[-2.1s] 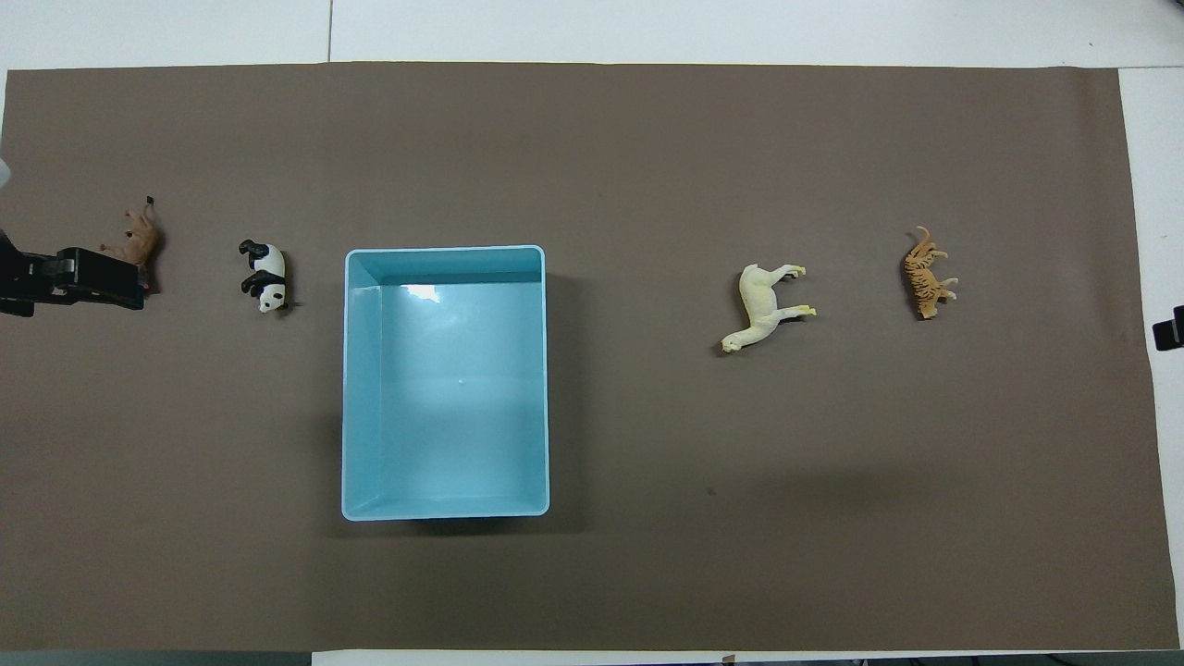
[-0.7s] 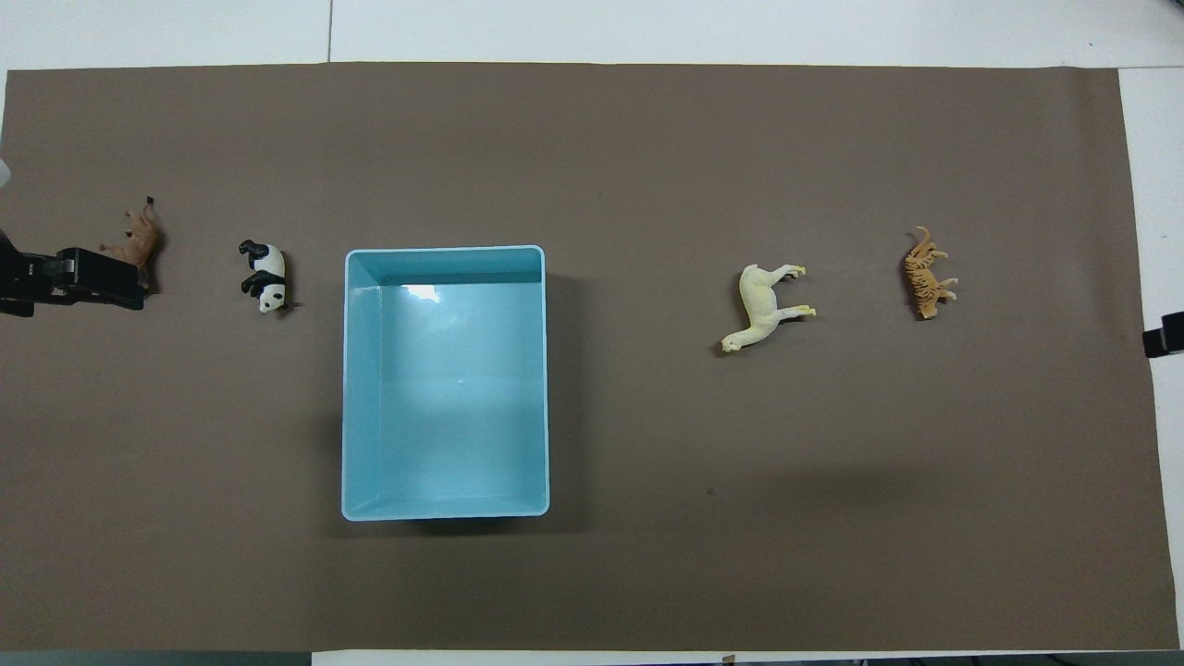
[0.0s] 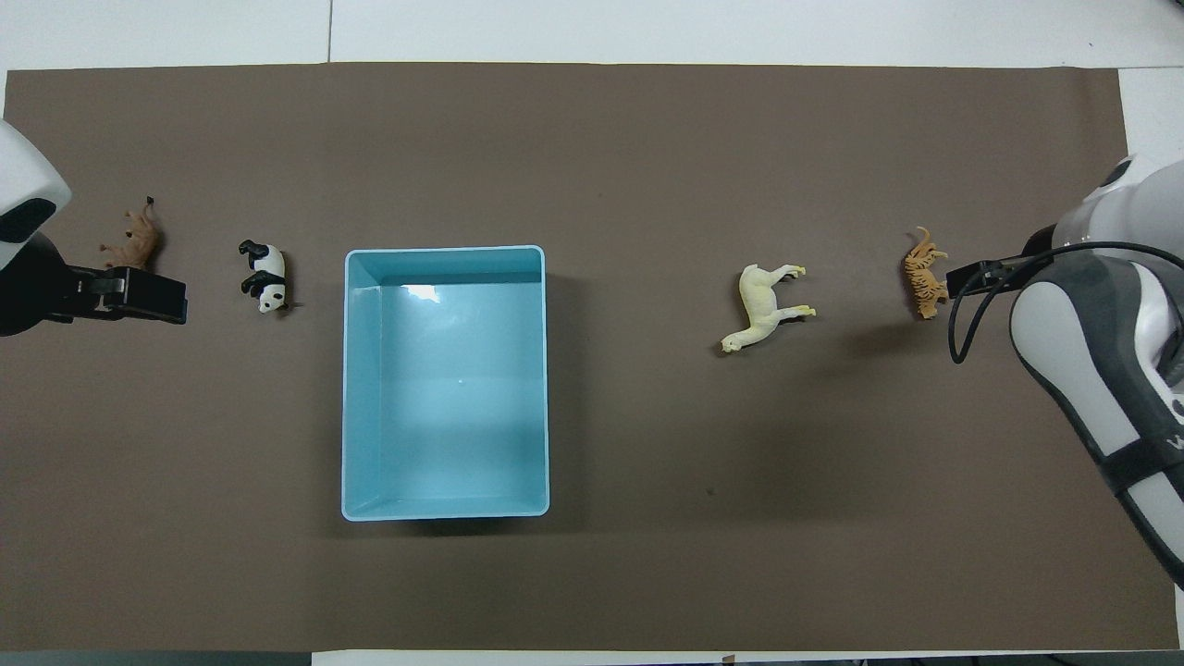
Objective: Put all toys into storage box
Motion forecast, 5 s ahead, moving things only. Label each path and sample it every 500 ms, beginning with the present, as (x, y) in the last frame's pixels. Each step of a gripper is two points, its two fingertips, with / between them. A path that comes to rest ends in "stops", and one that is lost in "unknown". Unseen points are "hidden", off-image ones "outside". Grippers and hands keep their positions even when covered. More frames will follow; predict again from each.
orange toy tiger: (927, 274) (927, 274) (927, 274) (927, 273) (932, 266) (843, 261) (640, 289) (516, 333) hidden (420, 307) (424, 304)
toy panda: (265, 276) (265, 276) (265, 276) (265, 276) (265, 276) (265, 276) (265, 276) (258, 268) (270, 254) (345, 256) (417, 311)
robot's left gripper: (173, 309)/(66, 309) (148, 273)/(57, 279) (196, 255)/(121, 261) (217, 255)/(147, 273) (239, 253)/(174, 278) (263, 259)/(202, 286) (291, 261)/(231, 287) (282, 270)/(247, 285) (246, 239)/(207, 255) (372, 254)/(330, 277) (430, 283)/(363, 318)
robot's right gripper: (1032, 285)/(959, 293) (984, 265)/(920, 282) (957, 259)/(896, 280) (950, 266)/(904, 282) (936, 269)/(915, 276) (886, 225)/(859, 228) (587, 286)/(557, 276) (452, 343)/(427, 331) (481, 360)/(425, 325) (693, 283)/(616, 261) (801, 275)/(735, 277)

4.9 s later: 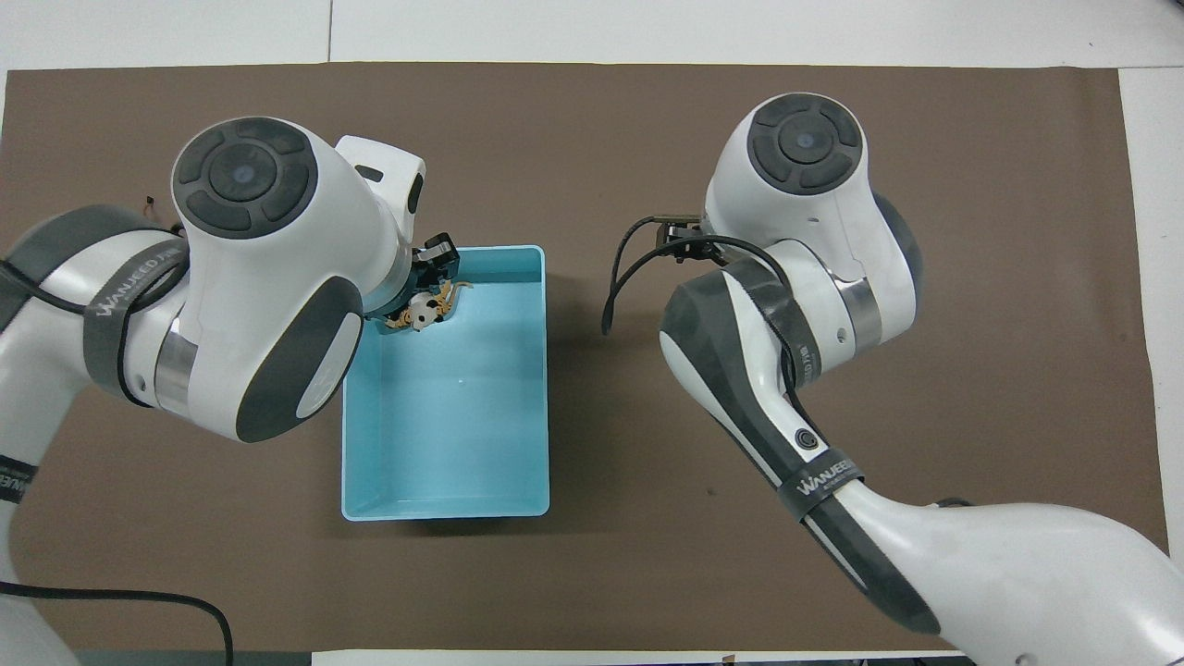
orange toy tiger: (420, 307) (435, 294) stops
toy panda: (405, 302) (452, 337) (462, 346) (462, 346) (462, 346) hidden hidden (457, 355) stops
cream toy horse: hidden (766, 307) (766, 307) (736, 294) (585, 290) (423, 311) (437, 311) stops
brown toy lion: (137, 250) (137, 250) (137, 250) (137, 250) (138, 250) (137, 248) (151, 223) (240, 205) (385, 299) (406, 395) (405, 403)
robot's left gripper: (430, 288)/(377, 315) (266, 239)/(184, 266) (112, 232)/(37, 251) (134, 257)/(68, 278) (153, 276)/(90, 296) (139, 281)/(113, 289) (109, 237)/(78, 248) (279, 241)/(246, 259) (392, 330)/(359, 347) (356, 300)/(279, 343) (121, 280)/(17, 307)
robot's right gripper: (788, 263)/(718, 263) (794, 285)/(729, 289) (791, 292)/(737, 297) (773, 286)/(742, 289) (551, 260)/(512, 244) (457, 323)/(415, 302) (564, 294)/(499, 244) (860, 199)/(778, 188) (1039, 188)/(955, 192) (1170, 231)/(1071, 236) outside/(1113, 311)

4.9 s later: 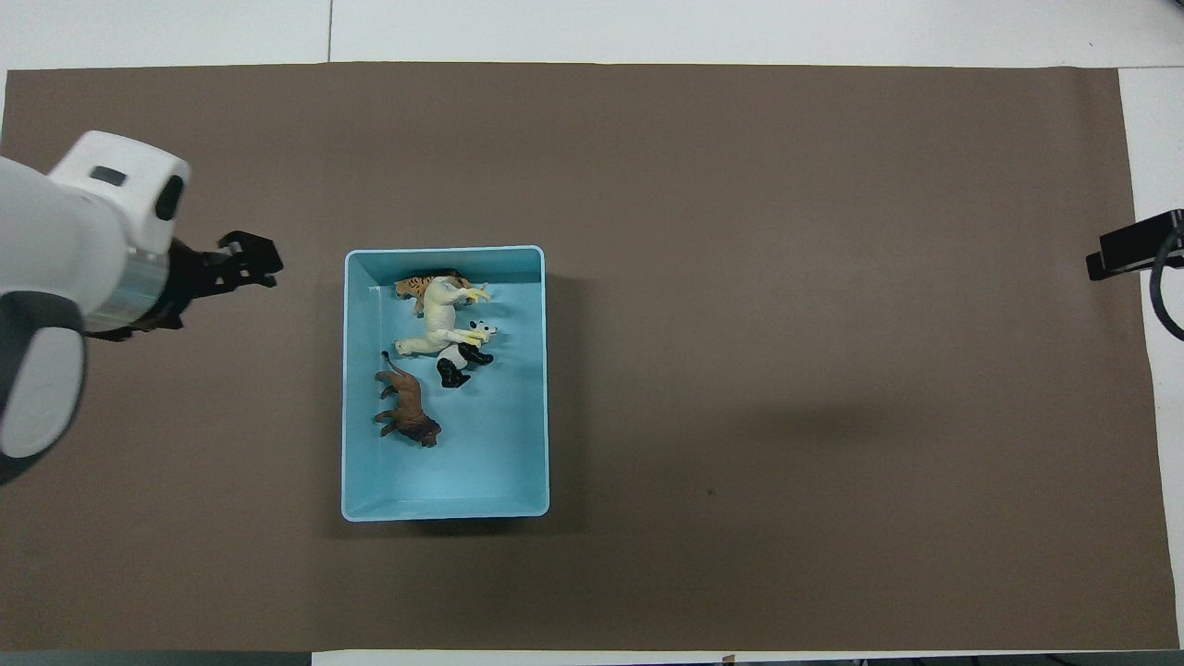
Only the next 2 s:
robot's left gripper: (178, 270)/(83, 304) (65, 310)/outside (59, 307)/outside (89, 306)/outside (105, 304)/outside
robot's right gripper: outside/(1116, 292) outside/(1119, 333) outside/(1148, 317) stops

